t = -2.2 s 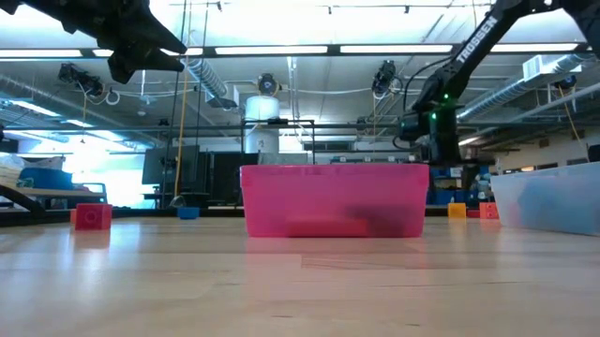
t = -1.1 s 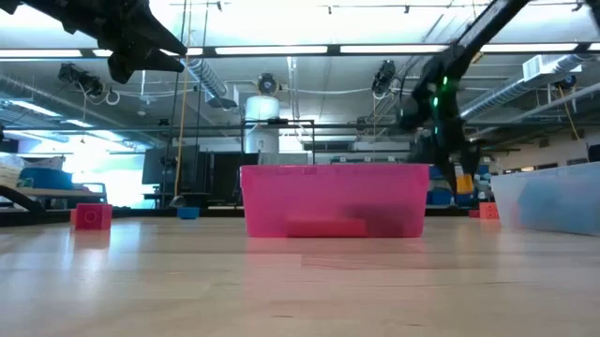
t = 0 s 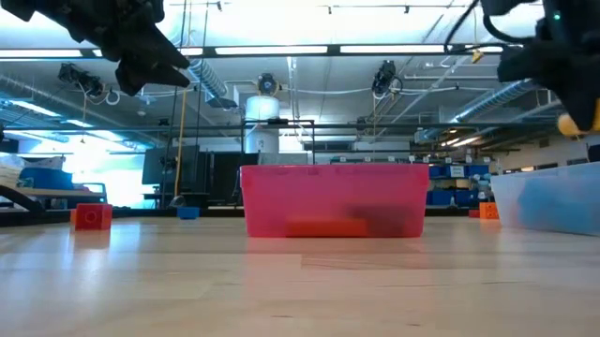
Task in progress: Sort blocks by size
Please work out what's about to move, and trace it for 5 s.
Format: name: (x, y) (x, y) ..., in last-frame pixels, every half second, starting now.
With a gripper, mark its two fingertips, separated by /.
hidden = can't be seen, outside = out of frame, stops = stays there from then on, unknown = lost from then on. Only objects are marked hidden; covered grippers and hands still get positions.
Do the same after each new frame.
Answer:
small blue block: (188, 213) (188, 213) (188, 213) (188, 213) (188, 213) (188, 213) (188, 213) (188, 213) (188, 213) (188, 206) (226, 163)
robot's left gripper: (189, 84)/(189, 67) (188, 84)/(189, 67) (188, 88)/(191, 68) (196, 99)/(204, 74) (192, 106)/(212, 89) (182, 153)/(205, 149) (187, 189)/(208, 189) (178, 213)/(199, 215) (182, 215)/(198, 217) (184, 213)/(195, 214) (223, 165)/(232, 164)
robot's right gripper: (594, 129)/outside outside (598, 157)/outside (549, 117)/(581, 124) (533, 115)/(563, 124) (522, 113)/(554, 123) (518, 112)/(553, 122) (516, 112)/(552, 122) (510, 112)/(545, 122) stops

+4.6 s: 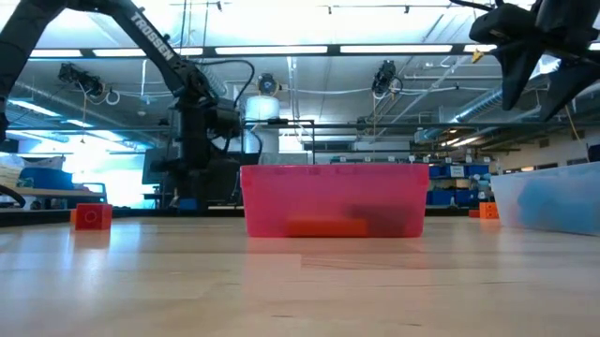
small blue block: (188, 204) (235, 153) hidden hidden hidden hidden hidden hidden hidden hidden hidden
robot's left gripper: (187, 207)/(199, 208) (235, 154)/(243, 152) (275, 146)/(282, 143) (295, 176)/(302, 173) (301, 184)/(309, 182) (302, 182)/(314, 180) (304, 138)/(314, 132) (270, 118)/(281, 113) (247, 113)/(259, 110) (245, 116)/(257, 114) (243, 119)/(255, 117)
robot's right gripper: (509, 111)/(544, 122) (507, 110)/(541, 122) (496, 108)/(531, 120) (484, 110)/(518, 122) (478, 110)/(512, 122) (466, 108)/(498, 120) (413, 91)/(436, 104) (405, 100)/(427, 111) (444, 159)/(472, 158) (469, 185)/(498, 177) (482, 209)/(510, 196)

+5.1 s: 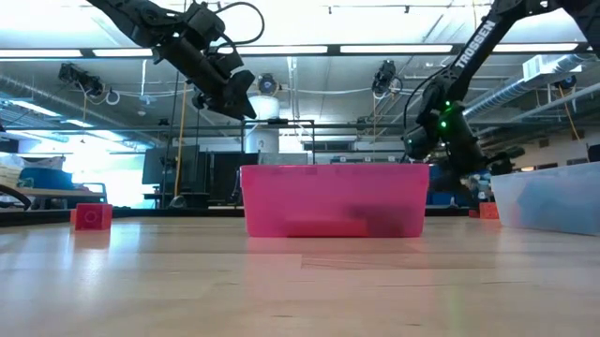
small orange block: (489, 211) (486, 211) (474, 209) (445, 190) (374, 138) (326, 132) hidden hidden hidden hidden hidden
robot's left gripper: (243, 119)/(255, 117) (244, 118)/(256, 117) (244, 117)/(256, 116) (246, 115)/(258, 113) (246, 114)/(259, 112) (246, 114)/(259, 111) (246, 115)/(258, 113) (245, 117)/(257, 114) (233, 115)/(244, 117) (200, 104)/(214, 104) (162, 99)/(175, 92)
robot's right gripper: (480, 213)/(509, 202) (473, 219)/(498, 211) (468, 219)/(486, 214) (445, 199)/(461, 198) (361, 130)/(375, 136) (309, 134)/(321, 140) (307, 175)/(321, 178) (310, 182)/(326, 184) (324, 157)/(343, 158) (377, 126)/(394, 124) (442, 121)/(464, 126)

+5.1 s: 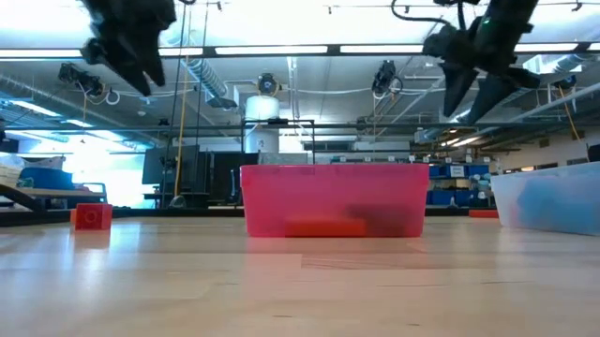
robot's left gripper: (151, 96)/(165, 87) (105, 74)/(105, 53) (117, 86)/(127, 72) (108, 143)/(115, 135) (94, 187)/(77, 188) (101, 203)/(83, 206) (97, 228)/(79, 235) (100, 226)/(94, 228) (225, 132)/(225, 129) (289, 157)/(292, 154) (294, 185)/(298, 183)
robot's right gripper: (447, 117)/(469, 124) (443, 109)/(464, 118) (431, 99)/(450, 110) (431, 99)/(450, 110) (431, 99)/(450, 110) (431, 99)/(449, 110) (431, 99)/(449, 110) (431, 99)/(449, 110) (430, 98)/(448, 109) (405, 81)/(423, 94) (351, 89)/(368, 101)

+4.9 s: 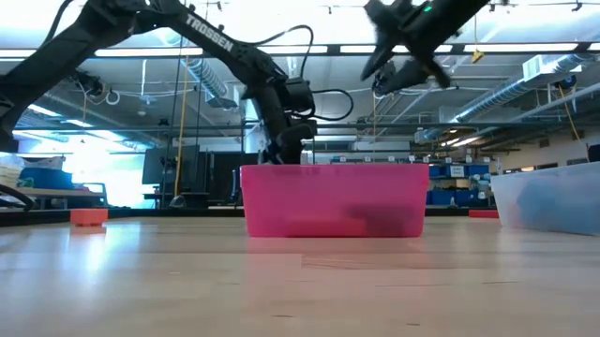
robot's left gripper: (295, 185)/(299, 183) (292, 180)/(298, 177) (288, 143)/(292, 134) (280, 135)/(284, 124) (245, 116)/(253, 111) (222, 113)/(231, 110) (218, 119)/(227, 116) (222, 112)/(232, 109) stops
robot's right gripper: (364, 81)/(381, 94) (346, 115)/(363, 123) (411, 162)/(433, 162) (458, 204)/(481, 203) (466, 205)/(487, 205) (480, 203)/(499, 203) (477, 219)/(493, 217) (424, 186)/(438, 188) (419, 145)/(430, 145) (465, 186)/(475, 179) (486, 209)/(493, 203)

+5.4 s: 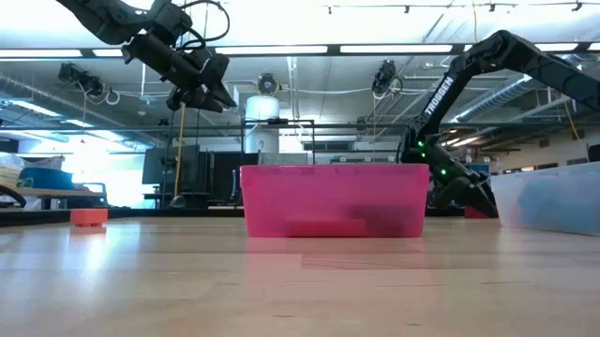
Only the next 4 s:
long red block: (483, 212) (455, 162) (427, 112) (373, 120) (339, 139) (358, 186) (375, 211) (382, 221) (382, 221)
robot's left gripper: (223, 111)/(234, 105) (223, 110)/(234, 104) (232, 100)/(242, 93) (221, 71)/(229, 64) (209, 82)/(216, 72) (206, 63)/(206, 48) (193, 85)/(188, 65) (189, 103)/(183, 86) (195, 94)/(190, 75)
robot's right gripper: (503, 220)/(507, 217) (492, 206)/(494, 204) (432, 127)/(436, 126) (344, 109)/(347, 112) (343, 164)/(345, 166) (370, 209)/(371, 209) (373, 192)/(376, 194) (376, 86)/(380, 98) (436, 26)/(440, 37)

